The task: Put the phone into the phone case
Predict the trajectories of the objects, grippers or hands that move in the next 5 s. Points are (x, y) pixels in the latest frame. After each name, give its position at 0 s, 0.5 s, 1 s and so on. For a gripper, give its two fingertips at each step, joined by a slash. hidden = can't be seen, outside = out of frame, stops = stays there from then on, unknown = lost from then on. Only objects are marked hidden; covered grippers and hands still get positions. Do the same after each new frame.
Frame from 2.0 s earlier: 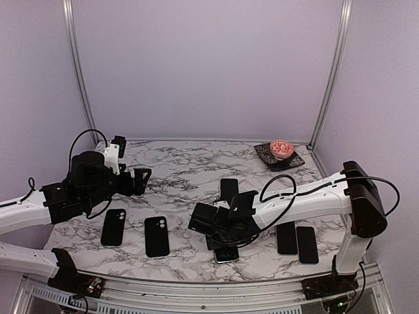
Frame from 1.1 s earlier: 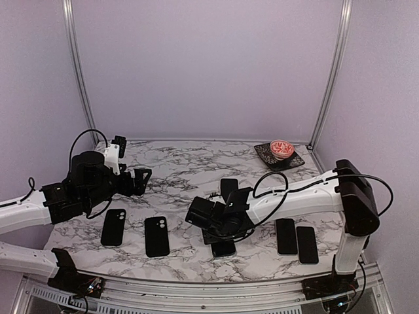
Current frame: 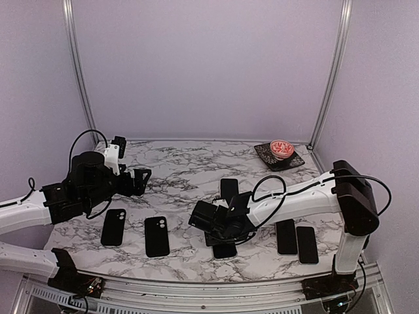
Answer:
black phone: (223, 239) (222, 243) (221, 244) (221, 244) (223, 243) (220, 233) (216, 229) (215, 227) (208, 226) (198, 211) (192, 211)
clear phone case: (223, 245) (223, 245) (221, 245) (221, 245) (223, 243) (220, 233) (216, 230) (215, 228) (208, 226) (198, 211) (192, 211)
robot's left gripper: (125, 167)/(150, 172) (125, 167)/(150, 172) (125, 167)/(150, 172) (126, 167)/(150, 172) (148, 182)/(169, 185) (184, 206)/(201, 205) (198, 207)/(208, 205) (205, 208)/(207, 208) (203, 207)/(204, 207) (190, 187)/(190, 188) (186, 195)/(186, 196)
robot's right gripper: (211, 236)/(231, 233) (209, 240)/(232, 237) (208, 247)/(235, 241) (210, 247)/(231, 242) (212, 246)/(232, 240) (209, 238)/(229, 231) (204, 237)/(223, 228) (202, 232)/(222, 223) (202, 228)/(227, 215) (210, 219)/(223, 195) (199, 216)/(199, 215)

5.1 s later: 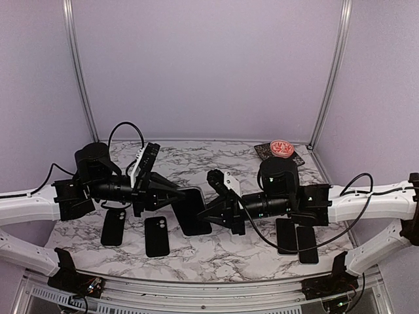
black phone: (191, 211) (198, 178) (195, 174) (194, 176) (190, 169) (195, 166) (205, 161) (211, 179) (201, 190) (204, 192) (204, 192)
clear phone case: (191, 211) (198, 178) (195, 174) (194, 176) (190, 169) (195, 166) (205, 161) (211, 179) (201, 190) (204, 192) (204, 192)
robot's left gripper: (185, 193)/(185, 195) (185, 176)/(186, 197) (191, 186)/(191, 201) (197, 192)/(197, 194) (194, 187)/(194, 189) (194, 187)/(194, 188) (191, 181)/(192, 195) (142, 152)/(167, 159) (137, 158)/(162, 163) (136, 158)/(161, 163) (118, 153)/(145, 155)
robot's right gripper: (198, 216)/(198, 214) (205, 185)/(206, 183) (202, 180)/(203, 178) (200, 193)/(203, 171) (202, 201)/(202, 198) (208, 193)/(213, 172) (200, 172)/(201, 171) (214, 180)/(216, 180) (206, 188)/(208, 189) (206, 178)/(215, 179) (163, 211)/(176, 207)

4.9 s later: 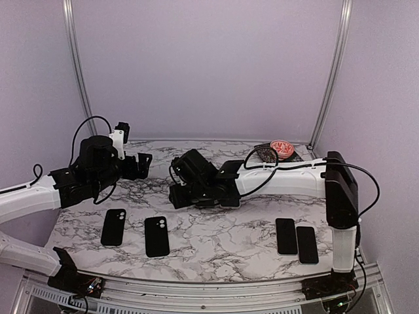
black phone case: (157, 237) (158, 235) (181, 240) (220, 247) (235, 247) stops
black phone: (286, 236) (286, 236) (286, 236) (286, 236) (286, 236) (286, 236) (286, 236) (279, 239) (272, 242) (270, 240) (260, 235)
robot's left gripper: (125, 154)/(151, 157) (115, 153)/(142, 153) (115, 154)/(142, 154) (116, 154)/(142, 154) (117, 155)/(143, 155) (118, 156)/(144, 156) (120, 156)/(145, 157) stops
robot's right gripper: (172, 198)/(185, 195) (167, 228)/(177, 224) (165, 227)/(165, 227) (227, 226)/(227, 226) (245, 235)/(245, 235) (260, 206)/(286, 212) (274, 223)/(296, 227) (259, 231)/(281, 230) (258, 241)/(284, 237) (261, 242)/(278, 236) (248, 230)/(268, 227)

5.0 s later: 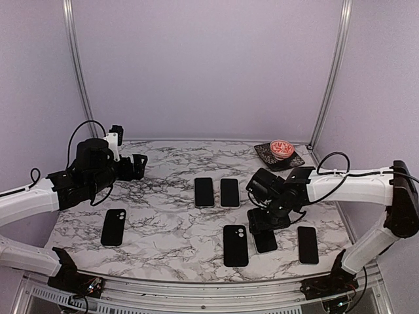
black phone case: (236, 246) (236, 246) (236, 246) (236, 246) (236, 247) (235, 246) (218, 240) (191, 218) (178, 201) (177, 196) (178, 186)
black phone: (263, 234) (227, 242) (236, 242) (236, 245) (236, 246) (235, 246) (218, 240) (191, 218) (178, 201) (177, 196) (179, 186)
robot's left gripper: (121, 157)/(146, 158) (122, 157)/(147, 158) (122, 157)/(147, 158) (122, 158)/(147, 159) (122, 158)/(147, 159) (122, 158)/(147, 159) (131, 160)/(154, 161) (159, 170)/(174, 171) (167, 171)/(175, 172) (171, 172)/(176, 173) (177, 173)/(177, 174)
robot's right gripper: (250, 231)/(270, 227) (215, 237)/(237, 236) (225, 237)/(248, 237) (225, 241)/(246, 241) (222, 244)/(251, 243) (223, 247)/(245, 245) (210, 245)/(231, 240) (175, 215)/(198, 206) (170, 202)/(193, 192) (172, 200)/(194, 189) (171, 190)/(194, 179)

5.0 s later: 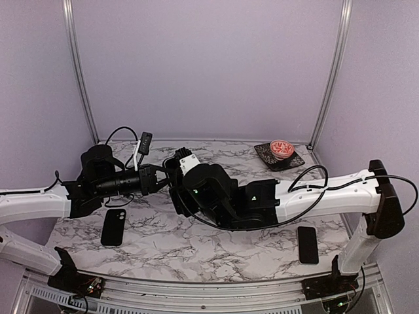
black phone case: (178, 185) (179, 190) (178, 202) (177, 206) (175, 202) (177, 191) (182, 173) (174, 191) (170, 203) stops
black phone: (179, 185) (179, 190) (178, 203) (177, 208) (175, 204) (177, 192) (182, 174) (174, 192) (170, 204) stops
robot's left gripper: (177, 173)/(177, 173) (174, 180)/(175, 181) (171, 195)/(171, 197) (171, 200)/(170, 202) (169, 197)/(168, 199) (170, 184)/(166, 202) (174, 193)/(173, 195) (169, 181)/(167, 188) (169, 191)/(168, 193) stops
robot's right gripper: (171, 190)/(194, 179) (185, 195)/(211, 176) (182, 194)/(190, 171) (177, 198)/(180, 183) (186, 215)/(186, 214) (189, 201)/(190, 199) (192, 186)/(192, 184) (182, 209)/(182, 207) (179, 191)/(184, 169) (176, 190)/(182, 165) (174, 191)/(174, 189)

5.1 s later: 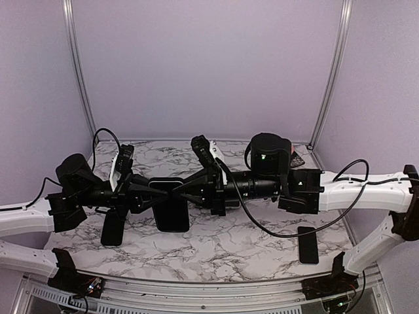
black phone case: (170, 205) (169, 207) (168, 198) (186, 176) (189, 182) (191, 178) (190, 165) (173, 176) (170, 176) stops
black phone: (170, 206) (169, 208) (168, 199) (186, 177) (189, 182) (191, 179) (190, 167) (173, 178) (170, 178) stops
robot's left gripper: (168, 193)/(168, 195) (168, 194)/(167, 196) (164, 189)/(163, 191) (146, 153)/(146, 192) (146, 154)/(151, 191) (152, 161)/(155, 194) (157, 166)/(160, 202) (166, 181)/(166, 198) (168, 194)/(168, 196) (169, 198)/(169, 200) (169, 198)/(168, 200)
robot's right gripper: (174, 191)/(174, 189) (181, 201)/(185, 184) (172, 211)/(172, 209) (196, 177)/(198, 173) (202, 169)/(202, 166) (203, 167)/(203, 164) (195, 173)/(196, 169) (175, 191)/(175, 188) (170, 186)/(170, 183) (168, 173)/(171, 147) (169, 176)/(171, 153)

